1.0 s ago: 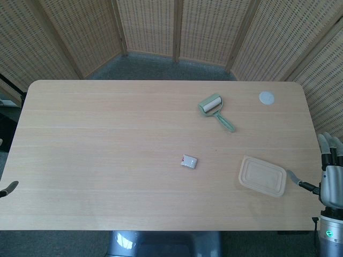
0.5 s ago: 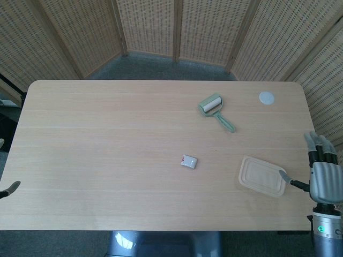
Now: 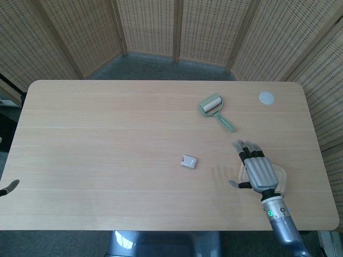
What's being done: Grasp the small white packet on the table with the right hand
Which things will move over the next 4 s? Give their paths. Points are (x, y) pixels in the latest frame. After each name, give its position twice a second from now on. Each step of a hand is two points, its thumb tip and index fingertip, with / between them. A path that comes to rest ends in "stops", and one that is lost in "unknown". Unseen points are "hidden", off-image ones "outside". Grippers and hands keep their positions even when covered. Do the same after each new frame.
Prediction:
small white packet: (189, 162) (189, 162) (189, 162) (189, 162) (189, 162) (189, 162) (189, 161) (188, 155) (185, 149)
right robot hand: (229, 182)/(234, 142) (197, 180)/(198, 144) (190, 173)/(191, 140) (194, 171)/(194, 143) (192, 171)/(192, 150) (189, 171)/(190, 152) (190, 168)/(191, 153) (189, 163)/(191, 149) (186, 157)/(188, 142)

